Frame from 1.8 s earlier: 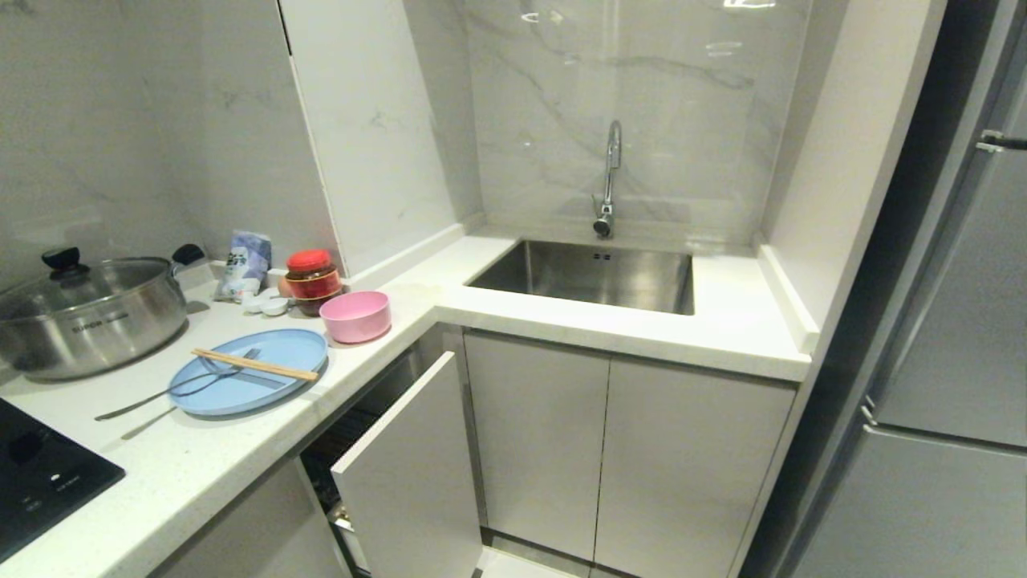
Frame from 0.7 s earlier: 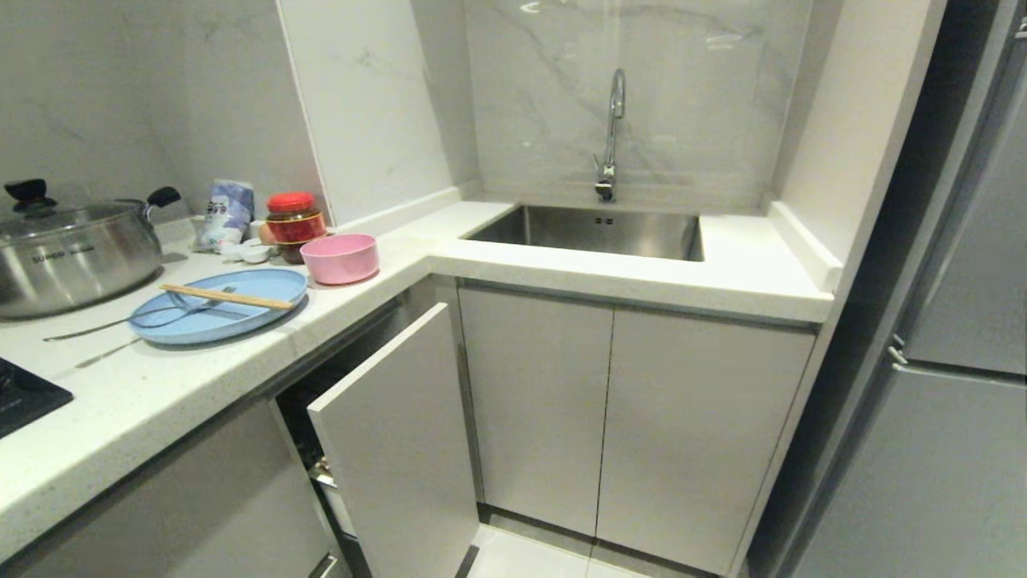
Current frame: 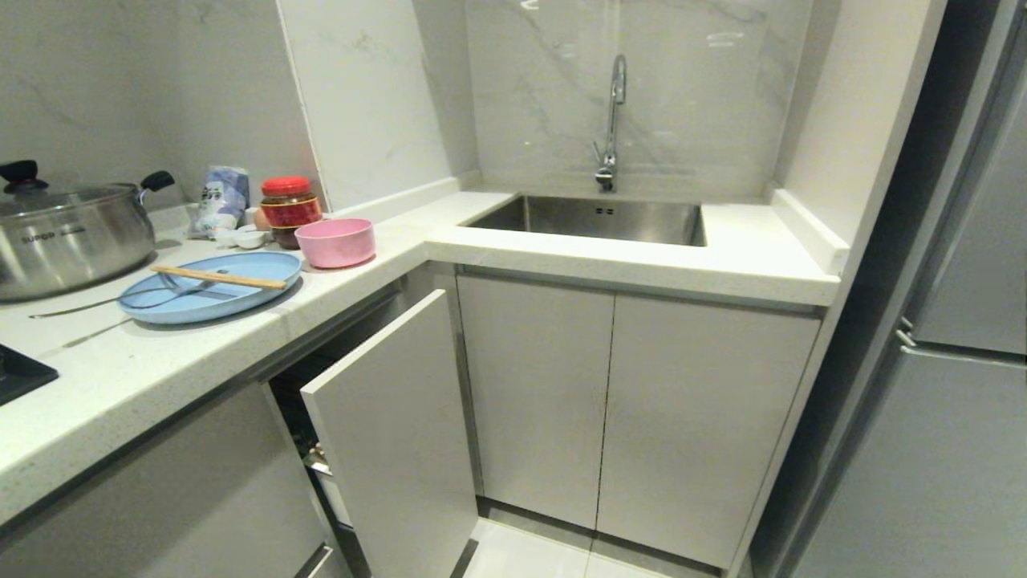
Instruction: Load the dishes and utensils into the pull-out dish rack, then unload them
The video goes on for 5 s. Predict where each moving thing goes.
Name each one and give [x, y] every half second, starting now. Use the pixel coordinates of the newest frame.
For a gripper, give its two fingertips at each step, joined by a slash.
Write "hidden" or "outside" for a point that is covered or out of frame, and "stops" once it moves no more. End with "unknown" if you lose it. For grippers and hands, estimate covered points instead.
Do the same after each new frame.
robot's left gripper: outside outside outside outside outside outside [244, 225]/[246, 225] [296, 258]/[298, 258] [326, 276]/[327, 275] [346, 297]/[347, 297] [348, 310]/[350, 310]

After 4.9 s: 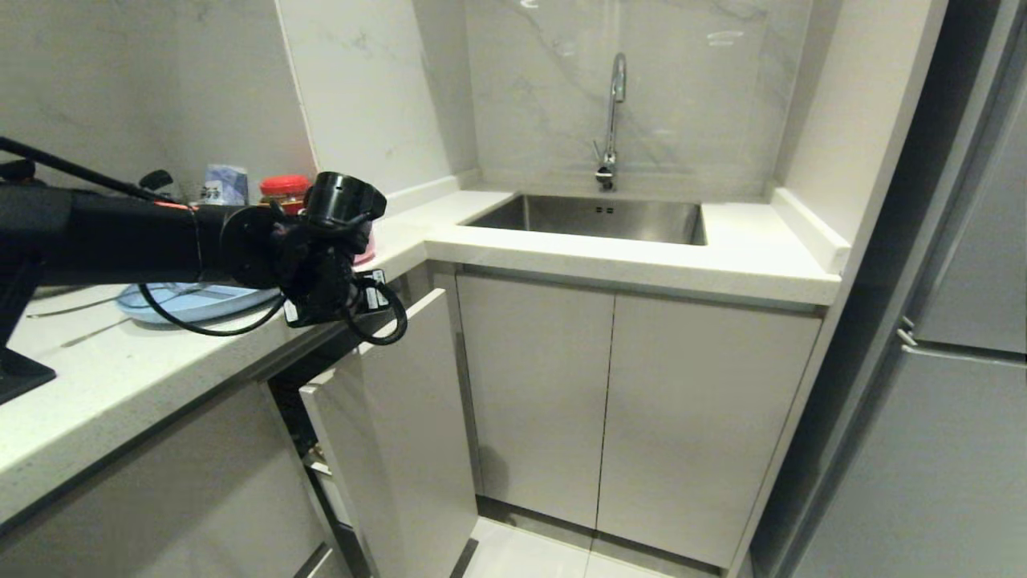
pull-out dish rack with grey front panel: [379, 442] [379, 442] [380, 442] [389, 446] [411, 454] [429, 463] [438, 467] [444, 469] [469, 477] stops
robot's left gripper: [347, 308]/[348, 308] [354, 323]/[355, 323] [358, 339]/[360, 339] [372, 352]/[373, 352] [400, 369]/[401, 369] [432, 383]/[433, 383] [464, 402]/[466, 402] [488, 419]/[489, 419] [504, 430]/[505, 430] [502, 426]/[503, 425] [461, 357]/[462, 357]

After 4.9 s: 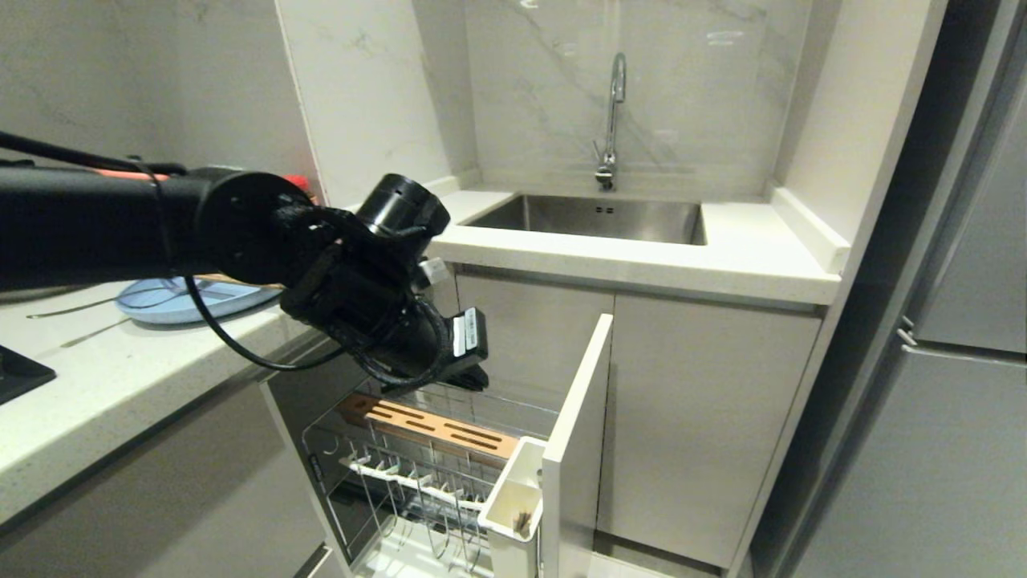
pull-out dish rack with grey front panel: [472, 478] [472, 478] [472, 478] [472, 478] [472, 478] [472, 478] [472, 478] [471, 477] [469, 472] [463, 456] [458, 442]
pair of wooden chopsticks: [220, 278] [220, 278] [220, 278] [220, 278] [220, 278] [220, 278] [220, 278] [217, 276] [204, 270] [153, 252] [98, 238]
robot's left gripper: [478, 382]/[479, 381] [375, 267]/[376, 267] [25, 101]/[26, 100] outside outside outside outside stops

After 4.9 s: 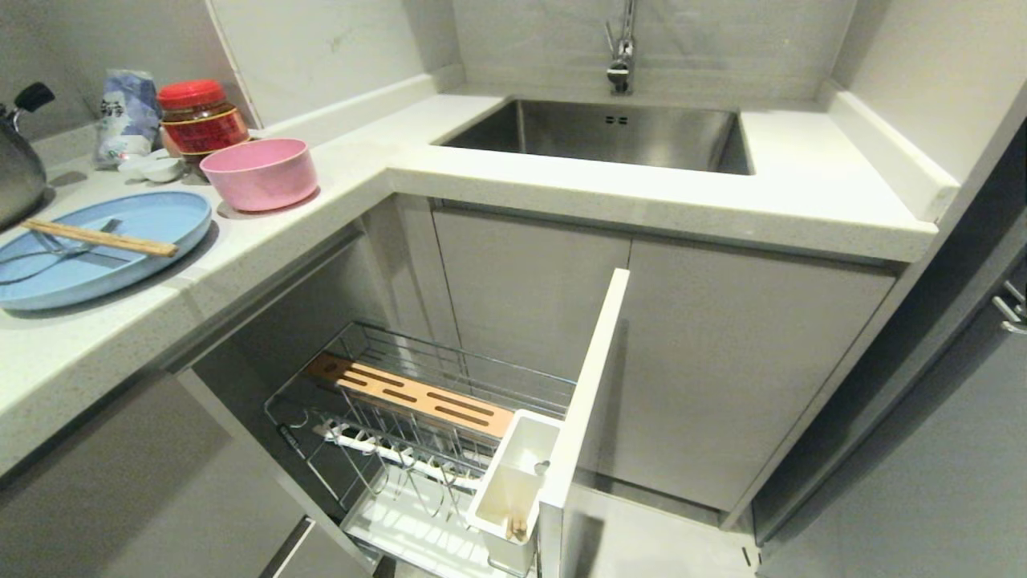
pull-out dish rack with grey front panel: [459, 443] [452, 431] [445, 419] [441, 414] stops

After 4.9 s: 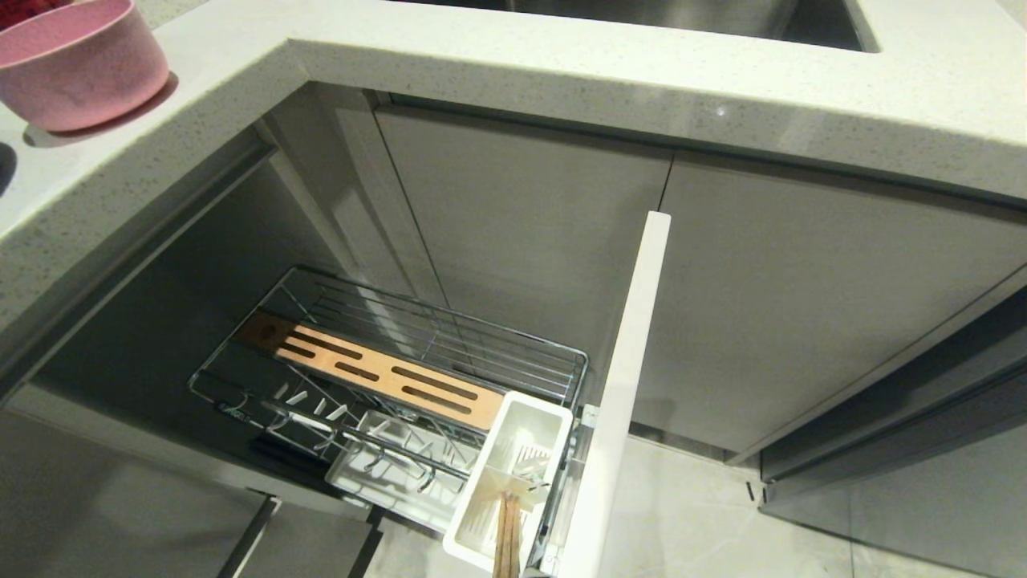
pair of wooden chopsticks: hidden hidden hidden hidden hidden hidden [48, 111] [120, 311] [201, 441] [270, 503] [337, 548]
robot's left gripper: outside outside outside outside outside outside outside [25, 438]/[25, 441] [127, 533]/[130, 543] outside outside

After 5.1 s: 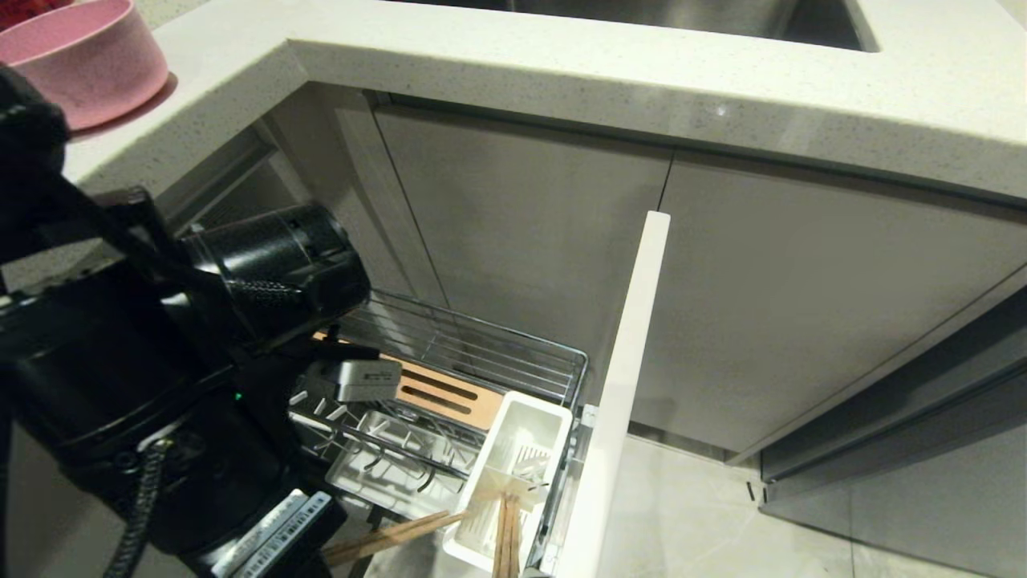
pair of wooden chopsticks: [353, 549] [390, 543] [406, 542] [419, 549] [437, 548] [450, 540] [460, 529] stops
robot's left gripper: outside outside [423, 557]/[434, 562] [446, 567]/[456, 571] [449, 568]/[460, 573] [423, 555]/outside [395, 528]/[483, 565] [318, 429]/[336, 435] [83, 195]/[84, 194] outside outside

